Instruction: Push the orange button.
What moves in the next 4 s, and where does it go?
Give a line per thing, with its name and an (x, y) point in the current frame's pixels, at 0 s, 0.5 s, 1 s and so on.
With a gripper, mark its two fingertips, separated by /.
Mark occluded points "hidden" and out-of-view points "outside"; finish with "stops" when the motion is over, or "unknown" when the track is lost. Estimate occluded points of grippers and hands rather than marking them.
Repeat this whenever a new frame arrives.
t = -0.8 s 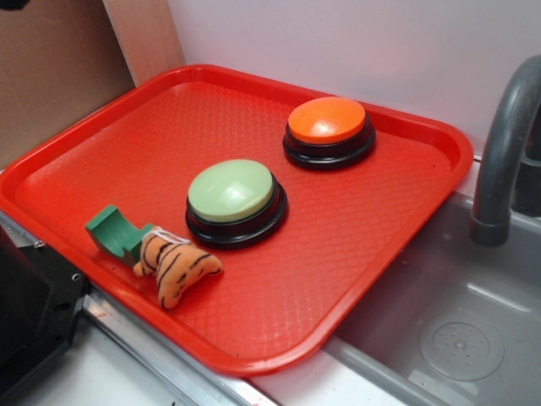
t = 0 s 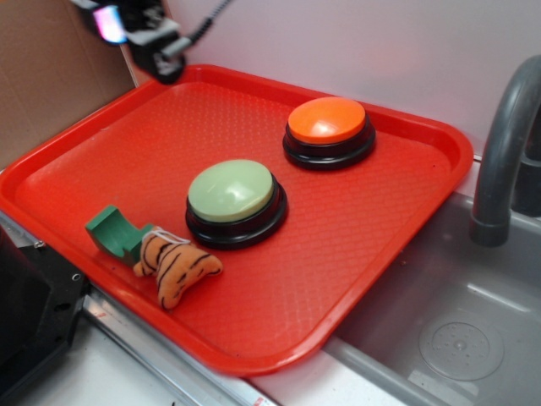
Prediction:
robot's right gripper: (121, 45)/(164, 71) (161, 56)/(200, 84) (231, 70)/(274, 96) (297, 92)/(341, 114) (300, 106)/(341, 129) (301, 105)/(340, 129) (274, 62)/(313, 90) (267, 45)/(307, 72) (255, 31)/(296, 57)

